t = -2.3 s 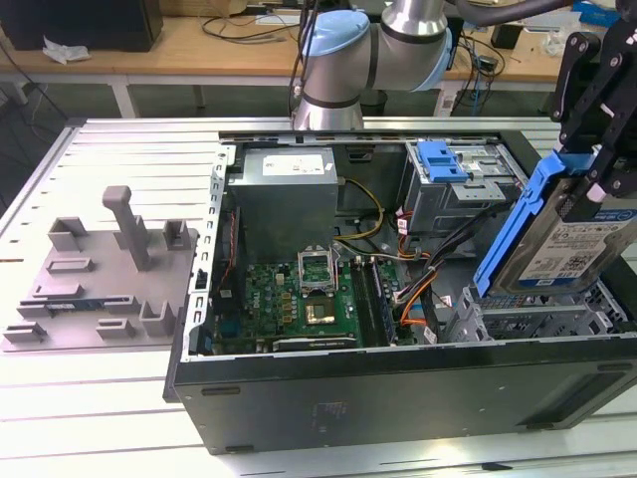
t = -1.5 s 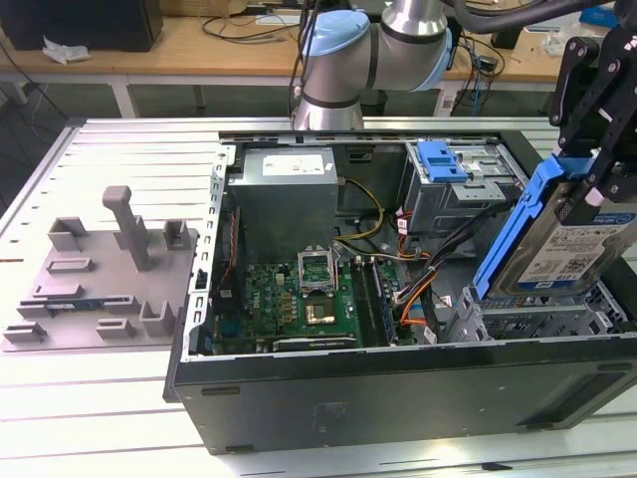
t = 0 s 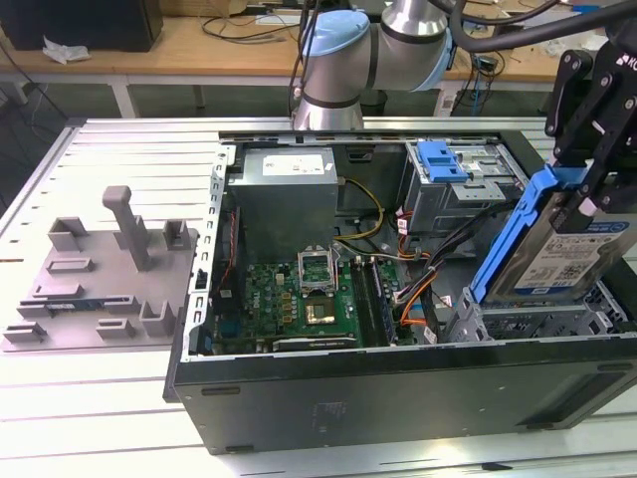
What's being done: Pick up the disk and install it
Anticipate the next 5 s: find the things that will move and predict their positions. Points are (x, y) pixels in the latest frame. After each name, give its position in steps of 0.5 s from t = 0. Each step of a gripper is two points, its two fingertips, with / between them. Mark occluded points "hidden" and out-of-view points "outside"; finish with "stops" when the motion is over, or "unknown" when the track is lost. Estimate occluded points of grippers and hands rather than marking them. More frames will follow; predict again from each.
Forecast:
hard disk in blue caddy: (560, 240) (559, 243) (557, 246) (555, 249) (553, 253) (550, 257) (548, 261) (545, 265) (542, 269) (540, 273) (538, 276)
gripper: (549, 199)/(564, 223) (547, 202)/(562, 226) (545, 205)/(559, 229) (543, 208)/(557, 232) (540, 212)/(555, 236) (538, 217)/(551, 241) (534, 222)/(548, 246) (531, 227)/(544, 251) (529, 232)/(541, 256) (526, 237)/(538, 261) (524, 241)/(536, 265)

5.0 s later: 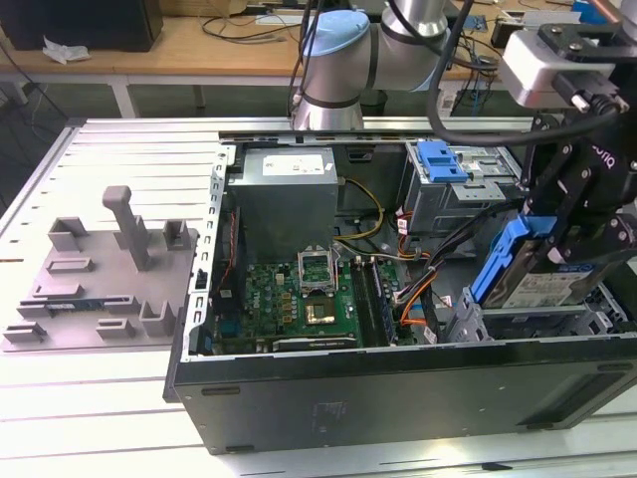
hard disk in blue caddy: (538, 276) (532, 285) (524, 297) (514, 313) stops
gripper: (524, 241)/(536, 265) (523, 245)/(535, 269) (520, 237)/(542, 279) (520, 237)/(542, 279) (521, 237)/(542, 279) (521, 237)/(542, 279) (518, 234)/(539, 274) (508, 220)/(529, 256) (500, 206)/(519, 238) (501, 203)/(522, 234) (511, 204)/(533, 234)

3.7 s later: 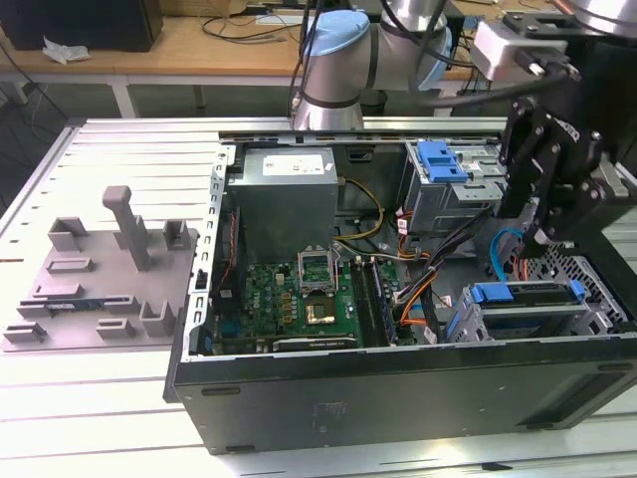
gripper: (505, 215)/(525, 249) (498, 203)/(518, 234) (505, 204)/(527, 235) (513, 204)/(535, 234) (514, 204)/(537, 235) (521, 207)/(544, 236) (528, 212)/(554, 238) (527, 207)/(554, 229) (530, 194)/(556, 214) (554, 192)/(583, 212) (557, 193)/(584, 212)

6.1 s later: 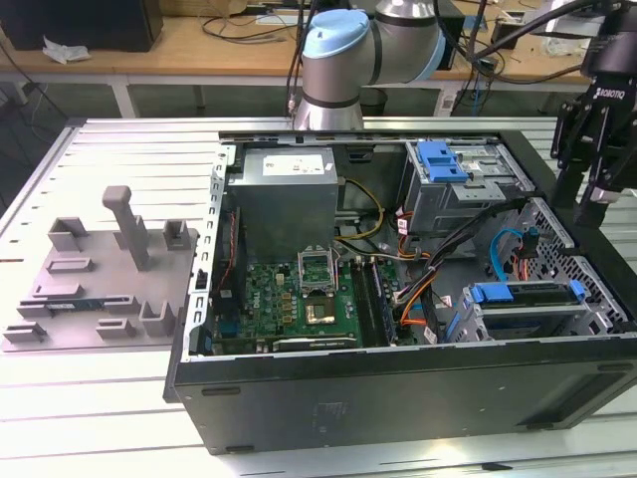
gripper: (559, 207)/(581, 223) (554, 208)/(574, 223) (550, 209)/(570, 224) (546, 210)/(567, 225) (542, 212)/(562, 226) (540, 216)/(560, 230) (541, 219)/(558, 230) (540, 221)/(553, 230) (537, 225)/(550, 234) (534, 225)/(547, 234) (535, 228)/(541, 232)

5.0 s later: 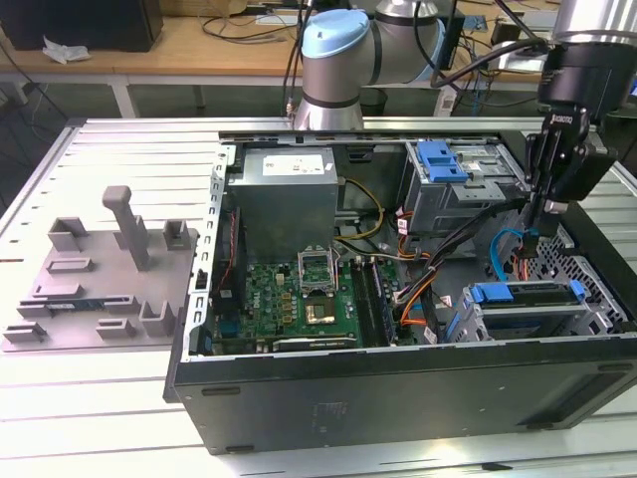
gripper: (535, 228)/(541, 232) (537, 228)/(543, 233) (536, 229)/(543, 233) (537, 230)/(540, 232) (537, 230)/(540, 232) (536, 229)/(538, 231) (542, 228)/(544, 230) (547, 235)/(550, 237) (549, 244)/(551, 247) (547, 247)/(549, 251) (546, 251)/(549, 254)

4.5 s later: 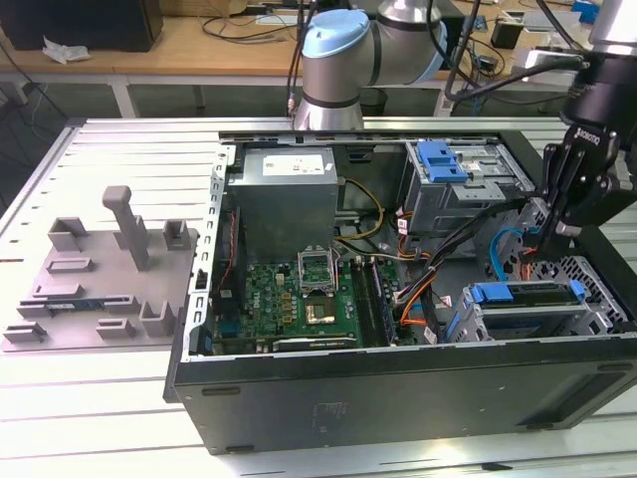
gripper: (547, 247)/(549, 251) (546, 251)/(549, 254) (545, 251)/(548, 255) (545, 251)/(547, 255) (548, 255)/(550, 259) (551, 260)/(553, 265) (547, 258)/(550, 262) (544, 253)/(547, 258) (546, 254)/(548, 259) stops

